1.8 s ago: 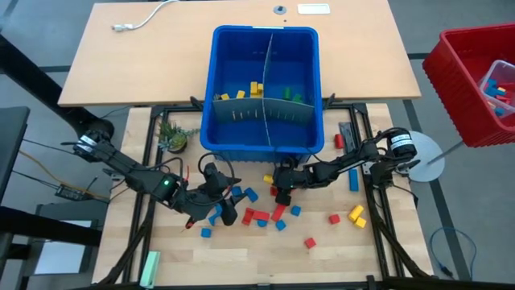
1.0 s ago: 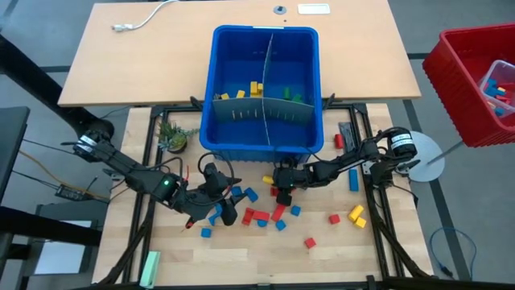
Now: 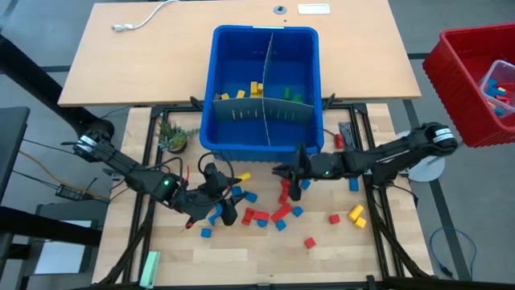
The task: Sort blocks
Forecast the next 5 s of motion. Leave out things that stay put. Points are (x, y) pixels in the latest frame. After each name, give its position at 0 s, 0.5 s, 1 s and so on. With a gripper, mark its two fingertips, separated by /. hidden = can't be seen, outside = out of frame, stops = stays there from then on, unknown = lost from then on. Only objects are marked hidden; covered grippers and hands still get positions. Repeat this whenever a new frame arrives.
yellow cylinder block: (244, 177) (241, 174) (237, 170) hidden hidden hidden hidden hidden (260, 86) (245, 67) (231, 74)
robot's left gripper: (242, 181)/(248, 194) (241, 180)/(247, 193) (230, 180)/(234, 192) (239, 169)/(241, 181) (237, 169)/(238, 180) (240, 177)/(240, 186) (247, 180)/(247, 186) (261, 161)/(261, 169) (255, 103)/(257, 111) (234, 60)/(239, 67) (225, 51)/(234, 60)
robot's right gripper: (272, 170)/(273, 168) (269, 185)/(270, 179) (268, 187)/(269, 179) (268, 187)/(269, 180) (269, 191)/(270, 183) (269, 191)/(270, 184) (270, 196)/(270, 188) (275, 207)/(275, 199) stops

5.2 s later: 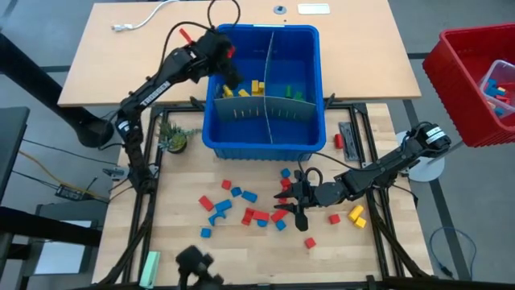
robot's left gripper: (224, 58)/(233, 68) (215, 85)/(222, 96) (216, 135)/(220, 149) (231, 175)/(236, 187) (247, 189)/(251, 201) stops
robot's right gripper: (274, 206)/(274, 198) (274, 206)/(274, 198) (279, 206)/(278, 197) (319, 209)/(317, 195) (354, 217)/(352, 205) (357, 217)/(355, 207) (357, 218)/(353, 208) (356, 218)/(353, 209) (353, 217)/(352, 211) (325, 217)/(325, 210) (283, 163)/(285, 157)

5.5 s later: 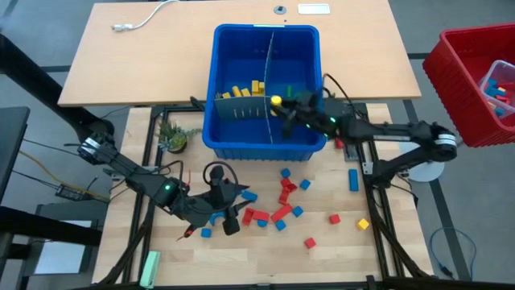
yellow cube: (363, 224) (363, 224) (363, 224) (363, 224) (363, 224) (363, 224) hidden hidden hidden hidden (324, 222)
robot's right gripper: (269, 103)/(273, 98) (248, 65)/(253, 61) (251, 64)/(260, 55) (298, 116)/(299, 101) (347, 184)/(346, 173) (359, 217)/(360, 205) (365, 231)/(367, 216) (366, 232)/(365, 218) (364, 236)/(360, 223) (363, 235)/(362, 226) (330, 233)/(330, 224)

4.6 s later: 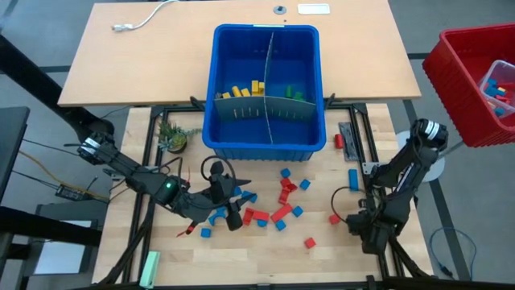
yellow cube: hidden (324, 222) (291, 185) (273, 146) (254, 86) (252, 81) (251, 77) stops
robot's left gripper: (251, 182)/(256, 194) (251, 181)/(256, 194) (248, 171)/(253, 184) (230, 147)/(237, 159) (229, 147)/(236, 159) (230, 148)/(237, 160) (230, 148)/(237, 160) (230, 150)/(237, 162) (217, 170)/(223, 180) (219, 193)/(223, 203) (223, 201)/(225, 210)
robot's right gripper: (361, 236)/(360, 227) (320, 227)/(320, 219) (286, 191)/(286, 181) (266, 148)/(268, 139) (248, 87)/(253, 81) (244, 70)/(253, 62) (253, 83)/(257, 71) (268, 141)/(265, 128) (274, 176)/(273, 163) (273, 184)/(272, 172) (274, 184)/(273, 172)

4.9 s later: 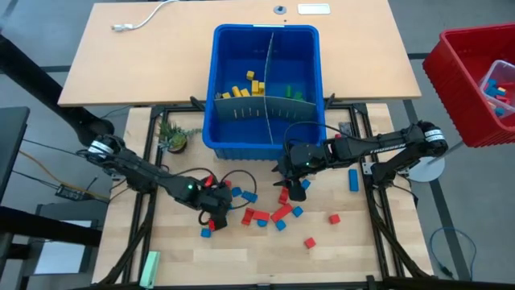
robot's left gripper: (223, 201)/(225, 211) (226, 205)/(228, 214) (231, 192)/(232, 199) (237, 126)/(240, 133) (233, 106)/(239, 117) (232, 133)/(236, 145) (219, 180)/(221, 193) (208, 207)/(210, 219) (203, 211)/(205, 223) (209, 220)/(209, 222) (224, 182)/(224, 184)

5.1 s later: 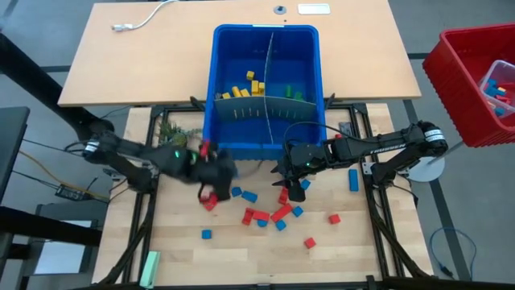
blue arch block: hidden (242, 119) hidden (253, 134) stops
robot's left gripper: (228, 168)/(229, 170) (237, 120)/(238, 122) (236, 110)/(240, 118) (233, 146)/(236, 155) (219, 187)/(220, 198) (212, 221)/(213, 232) (208, 231)/(207, 240) (208, 231)/(207, 241) (206, 230)/(206, 238) (224, 203)/(224, 211) (241, 126)/(243, 134)

